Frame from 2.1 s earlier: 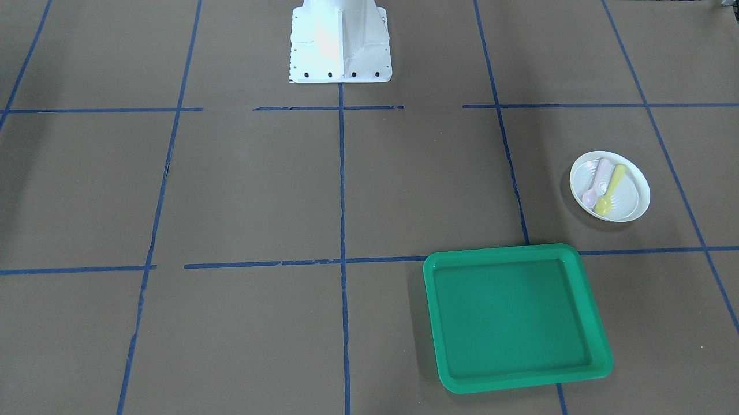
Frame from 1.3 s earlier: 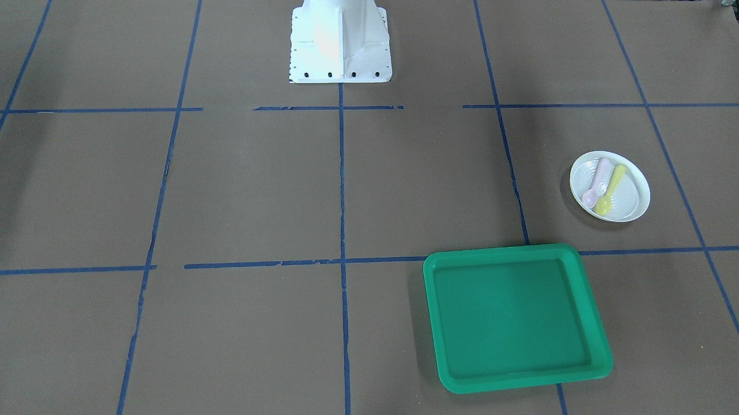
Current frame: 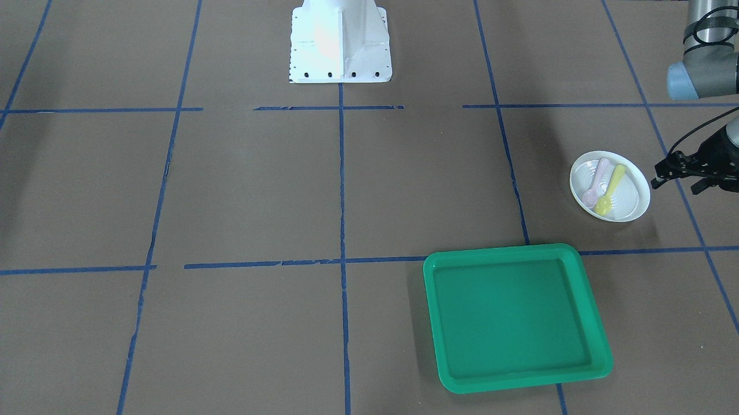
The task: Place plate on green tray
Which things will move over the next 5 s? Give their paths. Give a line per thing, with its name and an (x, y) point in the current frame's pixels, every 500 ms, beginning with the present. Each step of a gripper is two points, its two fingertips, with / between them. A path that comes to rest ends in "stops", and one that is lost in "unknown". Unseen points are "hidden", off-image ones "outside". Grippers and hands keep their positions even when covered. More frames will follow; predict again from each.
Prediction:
white plate: (610, 187) (610, 187) (607, 185) (604, 182) (600, 180) (609, 175) (600, 199) (580, 246) (559, 283) (538, 299) (516, 314)
pink spoon: (597, 183) (597, 183) (594, 182) (589, 181) (585, 180) (594, 173) (585, 199) (564, 249) (544, 289) (523, 305) (502, 321)
yellow spoon: (611, 190) (611, 190) (608, 188) (606, 186) (603, 184) (612, 180) (604, 204) (584, 250) (564, 287) (543, 301) (521, 316)
black robot gripper: (655, 169)/(652, 186) (642, 174)/(640, 191) (638, 177)/(638, 189) (636, 179)/(637, 187) (634, 181)/(636, 184) (641, 175)/(643, 180) (633, 195)/(636, 200) (614, 235)/(616, 239) (593, 266)/(596, 271) (569, 279)/(572, 284) (545, 292)/(548, 296)

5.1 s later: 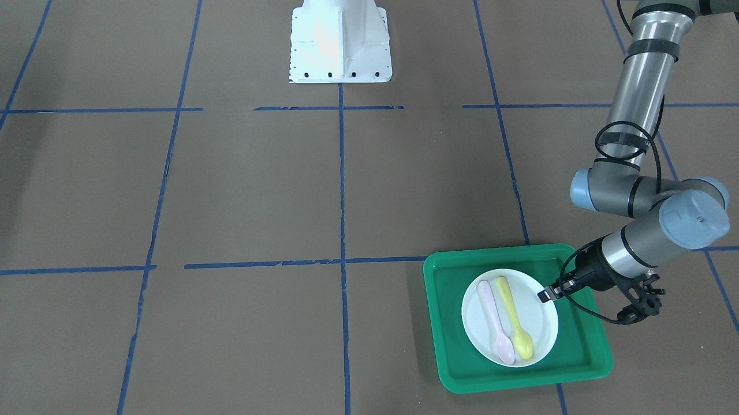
black robot gripper: (538, 295)/(542, 300) (553, 283)/(557, 289) (569, 270)/(573, 278) (582, 259)/(587, 269) outside outside outside outside outside outside outside

